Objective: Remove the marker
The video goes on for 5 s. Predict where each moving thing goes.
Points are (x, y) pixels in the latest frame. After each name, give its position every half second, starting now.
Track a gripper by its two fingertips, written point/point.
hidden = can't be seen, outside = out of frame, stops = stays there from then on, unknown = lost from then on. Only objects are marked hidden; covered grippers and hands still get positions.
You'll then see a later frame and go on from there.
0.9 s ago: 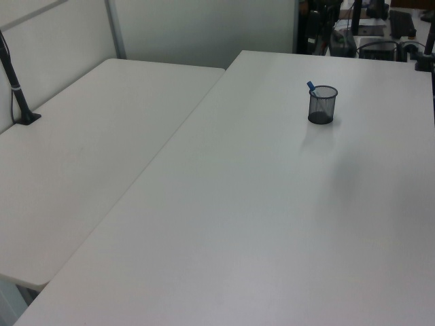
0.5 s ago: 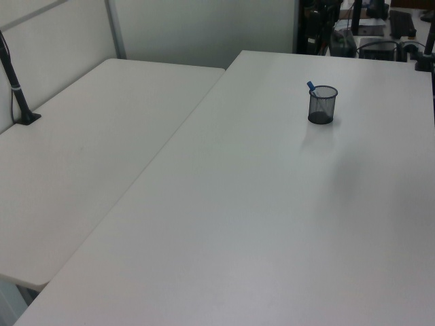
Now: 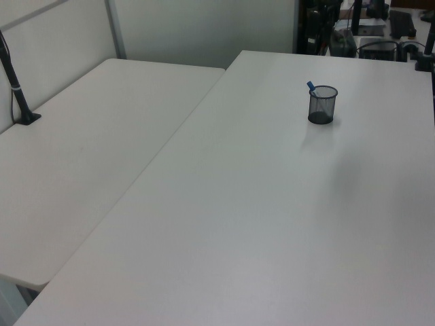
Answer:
blue and white marker: (319, 100) (319, 100) (319, 100) (319, 100) (319, 100) (319, 100) (320, 99) (320, 96) (328, 66) (336, 68) (329, 107)
gripper: (324, 41)/(311, 51) (325, 41)/(312, 51) (331, 36)/(324, 48) (330, 37)/(325, 52) (316, 62)/(310, 78) (310, 75)/(304, 90) (308, 85)/(306, 92) (307, 83)/(306, 86) (313, 51)/(312, 54) (322, 51)/(320, 53) (312, 97)/(311, 100)

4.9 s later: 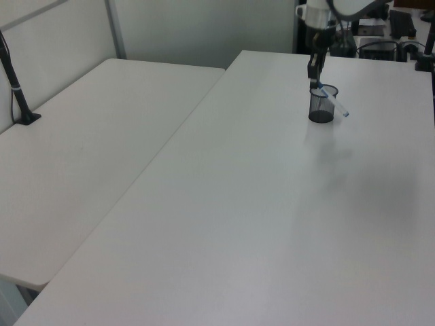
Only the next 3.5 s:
blue and white marker: (332, 99) (321, 127) (314, 139) (309, 147) (308, 151) stops
gripper: (315, 85)/(313, 88) (303, 116)/(301, 119) (292, 128)/(291, 131) (287, 144)/(286, 147) (287, 131)/(280, 145) (297, 90)/(288, 105) (323, 57)/(312, 72) (334, 44)/(323, 56)

